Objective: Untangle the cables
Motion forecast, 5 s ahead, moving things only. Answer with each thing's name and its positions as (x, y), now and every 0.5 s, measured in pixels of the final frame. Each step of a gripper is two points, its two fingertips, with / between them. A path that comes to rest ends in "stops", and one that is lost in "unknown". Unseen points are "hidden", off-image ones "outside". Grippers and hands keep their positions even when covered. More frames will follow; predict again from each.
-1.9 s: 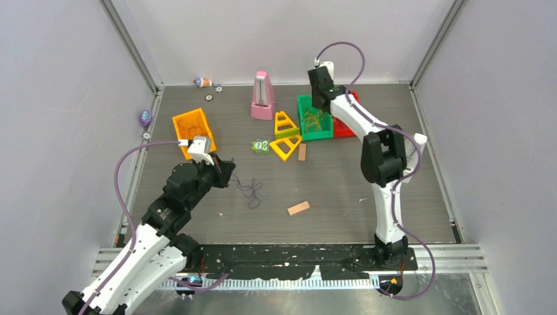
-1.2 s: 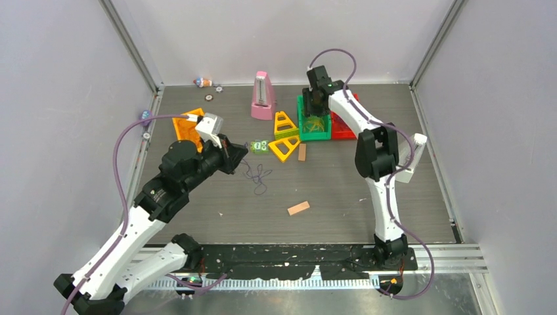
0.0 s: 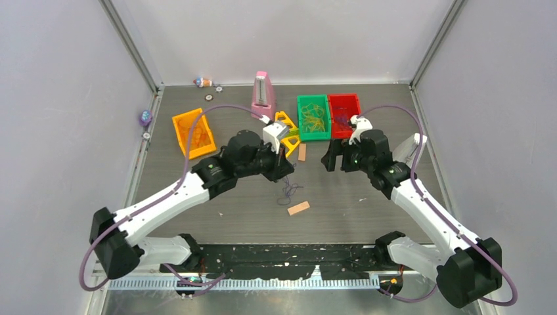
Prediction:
thin purple cable: (289, 191) (282, 192) (276, 195) (269, 198) (267, 200) (268, 200) (268, 201) (268, 201) (269, 199) (272, 201) (273, 202)
robot's left gripper: (293, 168)/(294, 168) (283, 179)/(283, 180) (261, 180)/(282, 186) (237, 176)/(259, 177) (227, 186)/(250, 186) (232, 203)/(252, 201) (248, 211)/(254, 209) (253, 206)/(254, 206) (255, 206)/(256, 206) (259, 205)/(260, 205) (261, 205)/(261, 205)
robot's right gripper: (322, 160)/(345, 157) (315, 172)/(335, 168) (307, 182)/(327, 178) (295, 193)/(316, 188) (286, 194)/(307, 188) (272, 195)/(292, 188) (261, 197)/(279, 190) (270, 197)/(288, 190) (277, 190)/(294, 186) (266, 196)/(281, 191) (262, 201)/(277, 194)

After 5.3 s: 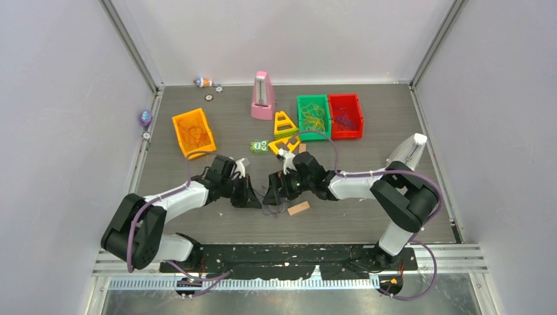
thin purple cable: (273, 203) (273, 204) hidden hidden hidden (317, 164) (334, 137) (344, 120) stops
robot's left gripper: (261, 205)/(261, 205) (262, 205)/(262, 205) (262, 205)/(262, 205) (254, 201)/(261, 199) (231, 195)/(251, 190) (224, 192)/(244, 188) (232, 193)/(251, 190) (233, 190)/(252, 188) (228, 183)/(248, 181) (205, 161)/(230, 159) (193, 162)/(217, 164)
robot's right gripper: (263, 203)/(278, 195) (263, 212)/(280, 200) (265, 213)/(282, 198) (272, 202)/(274, 201) (287, 192)/(288, 191) (313, 148)/(314, 148) (340, 99)/(341, 99) (341, 116)/(342, 116) (333, 114)/(352, 112) (342, 112)/(367, 111) (357, 151)/(383, 152)

